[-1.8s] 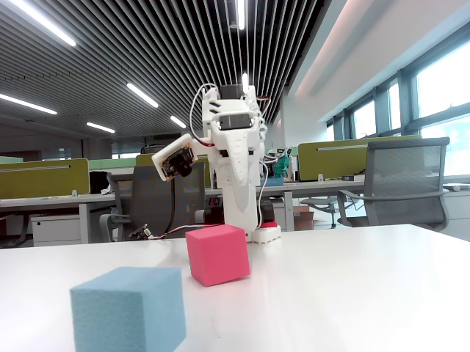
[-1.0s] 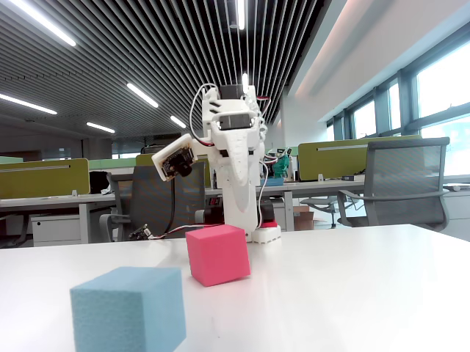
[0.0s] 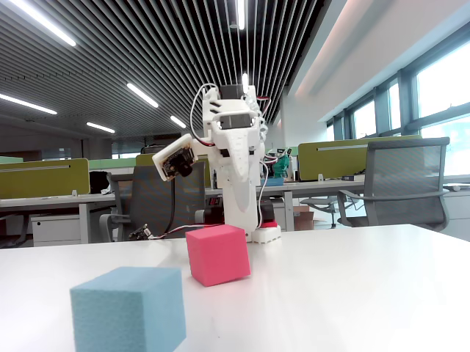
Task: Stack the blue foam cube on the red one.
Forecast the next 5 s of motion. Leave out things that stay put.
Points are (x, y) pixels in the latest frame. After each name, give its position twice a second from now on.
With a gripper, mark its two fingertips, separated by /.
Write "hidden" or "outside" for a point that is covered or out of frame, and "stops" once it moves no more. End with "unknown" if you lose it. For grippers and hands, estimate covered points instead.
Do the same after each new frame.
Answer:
blue foam cube: (128, 314) (128, 314) (128, 314) (128, 314) (128, 314) (128, 314) (132, 311) (128, 226) (170, 153) (203, 174) (210, 193)
white robot gripper: (242, 180)/(244, 210) (210, 131)/(220, 173) (178, 83)/(195, 137) (149, 152)/(187, 187) (120, 222)/(178, 237) (91, 291)/(170, 287) (105, 308)/(173, 289) (107, 211)/(170, 205) (158, 138)/(198, 141) (198, 163)/(221, 163) (207, 183)/(226, 181)

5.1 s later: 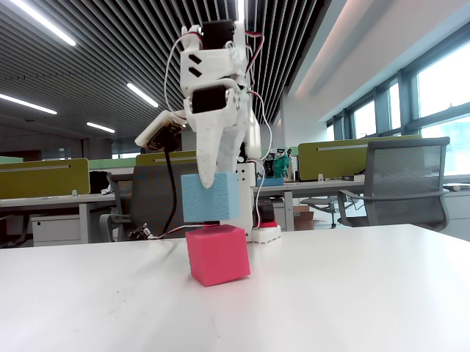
blue foam cube: (210, 197) (204, 210) (196, 211) (192, 211) stops
white robot gripper: (207, 187)/(226, 185) (198, 202)/(220, 199) (190, 194)/(216, 195) (196, 185)/(219, 192) (221, 176)/(233, 193) (246, 167)/(247, 194) (248, 184)/(248, 209) (245, 186)/(246, 210) (237, 184)/(240, 210) (229, 182)/(234, 209) (223, 180)/(229, 209)

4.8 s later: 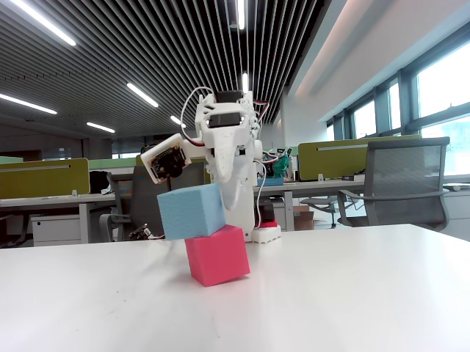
white robot gripper: (224, 181)/(230, 209) (222, 177)/(228, 208) (219, 174)/(226, 207) (217, 170)/(225, 206) stops

